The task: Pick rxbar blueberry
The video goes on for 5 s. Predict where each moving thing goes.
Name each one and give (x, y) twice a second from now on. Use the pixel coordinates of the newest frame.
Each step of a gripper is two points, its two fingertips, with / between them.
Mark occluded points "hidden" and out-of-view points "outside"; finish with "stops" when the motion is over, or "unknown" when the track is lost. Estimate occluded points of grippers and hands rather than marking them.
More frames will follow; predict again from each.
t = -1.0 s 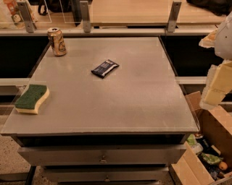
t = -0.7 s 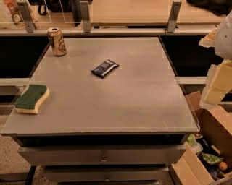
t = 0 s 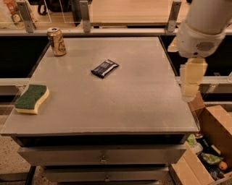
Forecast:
robot gripper: (187, 100)/(169, 50) (173, 93)/(151, 50) (160, 89)/(133, 50) (150, 86)/(119, 51) (143, 83)/(109, 53) (138, 82)/(103, 54) (132, 80)/(98, 56) (128, 81)/(94, 58) (125, 81)/(91, 61) (123, 83)/(91, 64) (123, 83)/(94, 66)

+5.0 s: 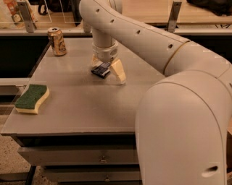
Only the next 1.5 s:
dark blue snack bar: (105, 69) (111, 72) (113, 71) (113, 67)
robot gripper: (123, 83)/(94, 66) (118, 79)/(101, 68) (116, 75)/(104, 66) (115, 71)/(104, 62)

